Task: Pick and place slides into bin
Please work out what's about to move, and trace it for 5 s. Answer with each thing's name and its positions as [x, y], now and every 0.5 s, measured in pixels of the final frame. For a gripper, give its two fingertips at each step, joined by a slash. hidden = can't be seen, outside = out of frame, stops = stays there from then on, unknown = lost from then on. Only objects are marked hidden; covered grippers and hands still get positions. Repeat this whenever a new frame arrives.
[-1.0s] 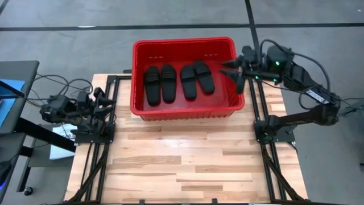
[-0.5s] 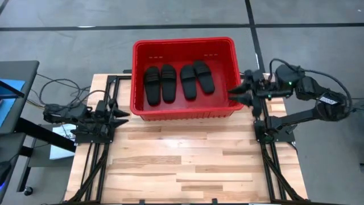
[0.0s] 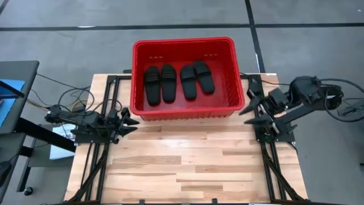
robot's left gripper: [139, 123]/[137, 128] [140, 121]/[138, 126] [140, 117]/[139, 122] [141, 119]/[141, 124] [140, 134]/[138, 139] stops
robot's right gripper: [244, 121]/[240, 114] [263, 134]/[257, 128] [249, 148]/[245, 144] [250, 156]/[245, 152] [254, 160]/[248, 156] stops

